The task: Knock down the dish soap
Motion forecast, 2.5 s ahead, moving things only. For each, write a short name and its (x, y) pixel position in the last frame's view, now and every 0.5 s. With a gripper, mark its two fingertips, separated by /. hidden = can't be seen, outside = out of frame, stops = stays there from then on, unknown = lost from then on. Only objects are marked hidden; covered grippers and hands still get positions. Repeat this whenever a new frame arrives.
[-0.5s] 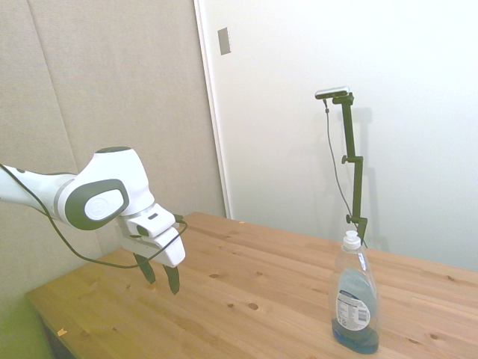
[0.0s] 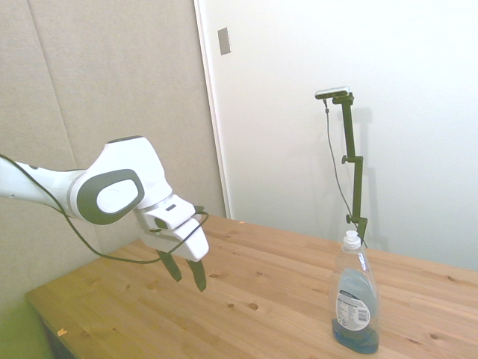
clear dish soap bottle with blue liquid: (355, 298) (355, 298) (355, 298) (355, 298) (355, 298) (364, 292)
gripper: (199, 284)/(177, 275) (256, 298)/(232, 286) (309, 314)/(280, 301) (347, 328)/(323, 316) (347, 303)/(336, 299) (353, 267)/(353, 267)

